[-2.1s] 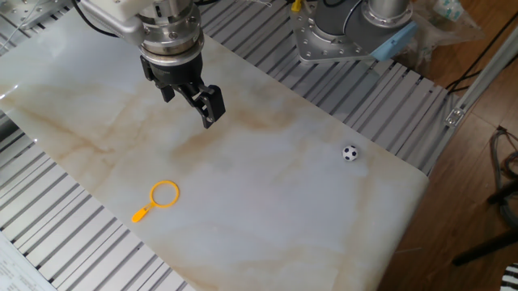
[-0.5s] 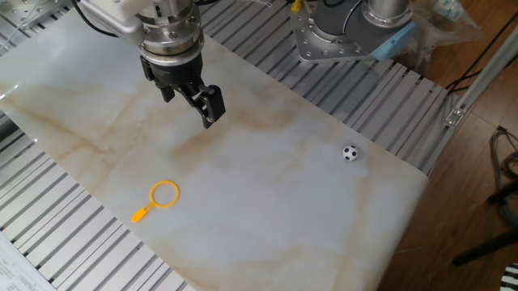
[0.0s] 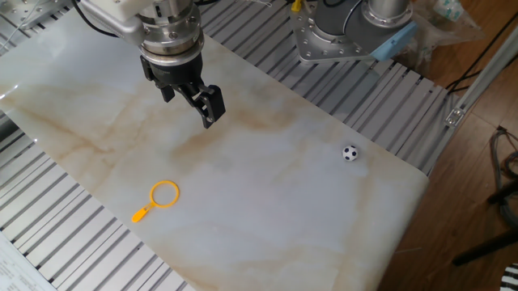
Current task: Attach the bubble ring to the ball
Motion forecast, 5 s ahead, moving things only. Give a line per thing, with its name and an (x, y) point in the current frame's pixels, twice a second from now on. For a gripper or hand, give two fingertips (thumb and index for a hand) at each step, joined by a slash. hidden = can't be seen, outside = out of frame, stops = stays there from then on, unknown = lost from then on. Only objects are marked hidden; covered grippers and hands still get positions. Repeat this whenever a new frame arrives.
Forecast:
gripper: (208, 120)/(173, 97) (208, 120)/(173, 97) (184, 122)/(184, 121) (176, 130)/(175, 130) (170, 138)/(170, 137) (164, 153)/(163, 153) (165, 162)/(164, 162) (166, 165)/(163, 162) (162, 171)/(152, 161) (155, 179)/(138, 166) (151, 191)/(135, 179)

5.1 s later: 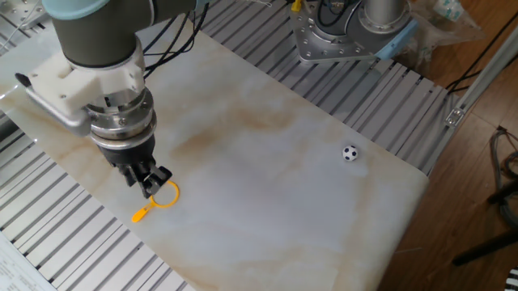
gripper: (151, 192)/(135, 180) (151, 199)/(134, 186) (143, 214)/(125, 202) (138, 222)/(122, 210) (136, 223)/(125, 213) (137, 222)/(124, 210) (142, 219)/(128, 206) (147, 214)/(134, 201) (149, 217)/(140, 207) (144, 211)/(141, 208) (139, 207)/(139, 207)

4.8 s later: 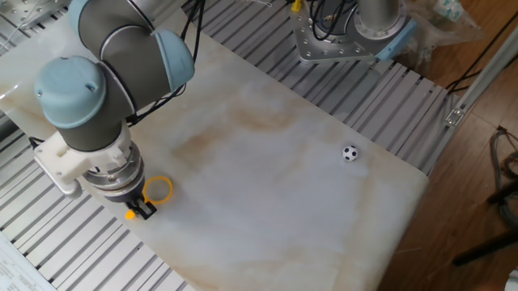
orange bubble ring with handle: (150, 197) (154, 195) (155, 196) (157, 198) (175, 187) (195, 194) (203, 197) (208, 195) (214, 188) (221, 177) (220, 180)
small black and white soccer ball: (350, 153) (341, 156) (303, 167) (225, 182) (223, 181) (222, 180) (222, 179) (222, 180) (216, 186) (203, 198) (191, 192)
human hand: outside outside (306, 176)/(295, 158) (234, 194)/(228, 170) (260, 200)/(252, 175) (300, 210)/(294, 204) (307, 214)/(302, 210) (280, 201)/(271, 187) (257, 207)/(242, 188) (241, 240)/(222, 221) (210, 252)/(200, 219)
gripper: (139, 208)/(139, 208) (144, 204)/(143, 204) (142, 212)/(142, 212) (142, 210)/(141, 210) (171, 192)/(170, 191) (185, 204)/(184, 204) (194, 207)/(193, 207) (196, 207)/(196, 206) (208, 194)/(207, 194) (211, 187)/(210, 187) (209, 191)/(208, 191)

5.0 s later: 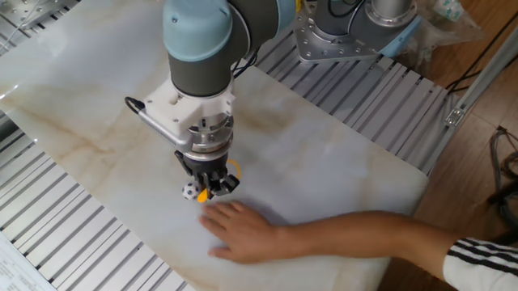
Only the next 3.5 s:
orange bubble ring with handle: (220, 180) (218, 181) (210, 185) (209, 188) (208, 192) (209, 195) (211, 196) (213, 198)
small black and white soccer ball: (191, 192) (185, 189) hidden hidden (214, 185) stops
human hand: (210, 252)/(200, 219) (203, 223)/(189, 198) (219, 212)/(214, 194) (232, 217)/(222, 200) (277, 234)/(265, 224) (277, 233)/(268, 227) (275, 230)/(268, 227) (274, 229)/(268, 227)
gripper: (209, 191)/(209, 190) (208, 192)/(207, 191) (200, 195)/(200, 195) (199, 199)/(198, 198) (198, 202)/(197, 202) (200, 207)/(197, 205) (210, 210)/(196, 202) (207, 199)/(200, 195)

